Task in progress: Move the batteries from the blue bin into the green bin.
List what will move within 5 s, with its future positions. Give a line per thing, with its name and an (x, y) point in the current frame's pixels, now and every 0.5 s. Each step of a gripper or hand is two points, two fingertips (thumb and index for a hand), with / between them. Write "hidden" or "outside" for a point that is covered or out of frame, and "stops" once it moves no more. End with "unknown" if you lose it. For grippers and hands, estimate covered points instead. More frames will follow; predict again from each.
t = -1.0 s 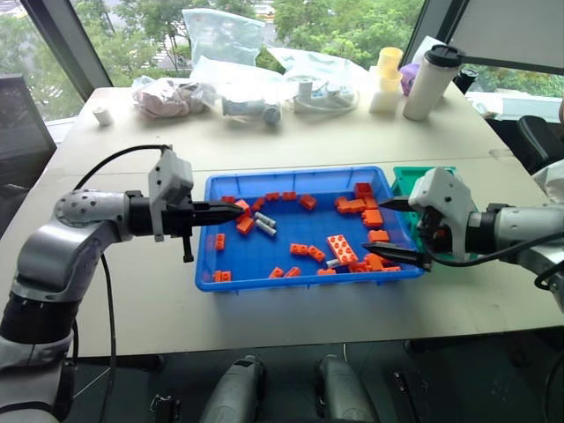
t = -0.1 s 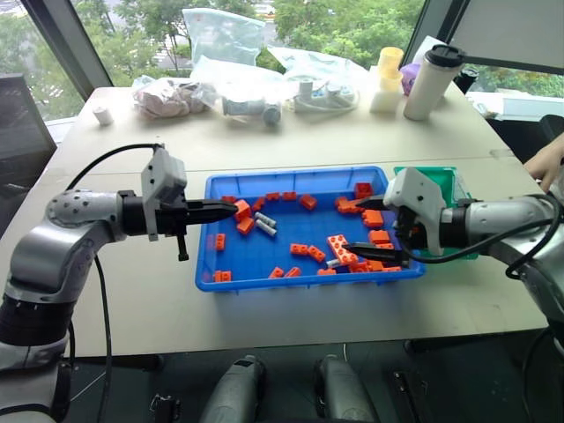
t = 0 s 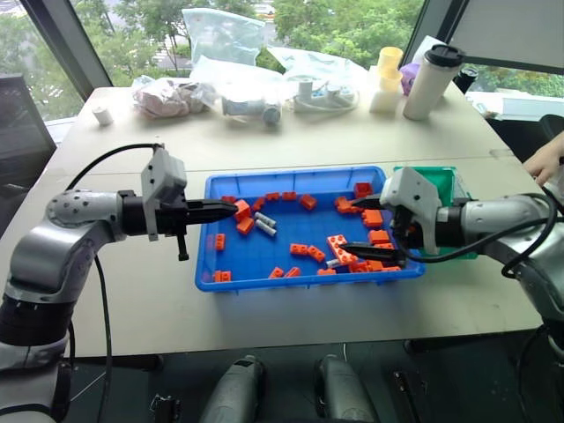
grey battery: (265, 228) (264, 228) (257, 229) (274, 208) (297, 182) (420, 183) (411, 229) hidden (414, 230) (418, 232) (419, 232)
grey battery: (265, 219) (264, 219) (256, 220) (257, 220) (259, 219) (256, 219) (254, 219) (256, 219) (254, 222) (336, 150) (408, 184)
square orange brick: (245, 226) (243, 226) (237, 226) (238, 226) (239, 226) (236, 226) (234, 226) (236, 226) (235, 227) (231, 234) (232, 234)
left gripper: (239, 207)/(237, 211) (237, 208)/(235, 212) (238, 209)/(236, 213) (236, 209)/(235, 214) (235, 207)/(234, 212) (245, 211)/(243, 216) (247, 208)/(245, 212) (237, 206)/(235, 211) (227, 211)/(226, 215) (238, 208)/(236, 212) (246, 208)/(245, 213)
right gripper: (350, 204)/(338, 246) (287, 215)/(271, 251) (263, 220)/(247, 251) (276, 203)/(265, 224) (294, 179)/(291, 186) (420, 183)/(416, 189) (416, 155)/(383, 182) (278, 198)/(261, 227) (257, 219)/(248, 233) (339, 150)/(335, 156) (378, 161)/(362, 177)
person's hand: (538, 186)/(518, 174) (542, 191)/(520, 177) (531, 182)/(510, 172) (531, 183)/(512, 172) (534, 183)/(515, 173) (530, 179)/(510, 170) (527, 178)/(506, 168) (549, 197)/(518, 180) (552, 196)/(517, 180) (543, 191)/(520, 177) (542, 190)/(521, 177)

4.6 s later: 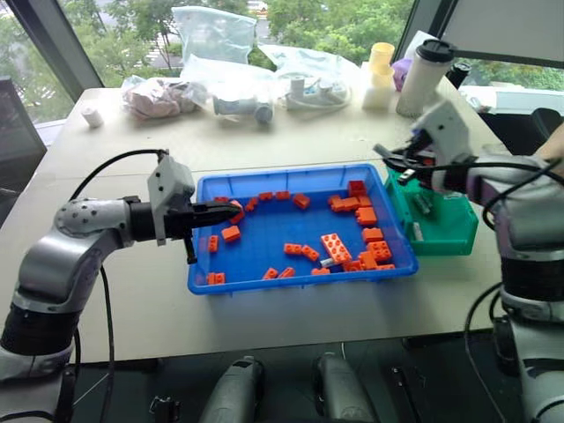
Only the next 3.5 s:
grey battery: (384, 152) (414, 192) (444, 232) hidden hidden hidden hidden hidden
grey battery: (332, 261) (334, 261) (335, 261) (337, 260) (341, 259) (344, 258) (342, 258) (344, 253)
long orange brick: (337, 249) (338, 249) (339, 249) (328, 237) (315, 223) (278, 226) (251, 243) (252, 243)
small orange brick: (310, 253) (312, 253) (313, 253) (308, 259) (302, 267) (299, 271) stops
left gripper: (241, 208)/(240, 212) (248, 208)/(246, 213) (254, 209)/(252, 213) (254, 210)/(252, 214) (253, 212)/(251, 216) (251, 200)/(250, 205) (253, 191)/(252, 195) (256, 194)/(254, 199)
right gripper: (388, 152)/(382, 160) (375, 163)/(357, 181) (362, 174)/(331, 203) (335, 195)/(316, 220) (317, 201)/(303, 222) (280, 209)/(268, 234) (305, 227)/(295, 256) (337, 240)/(333, 254)

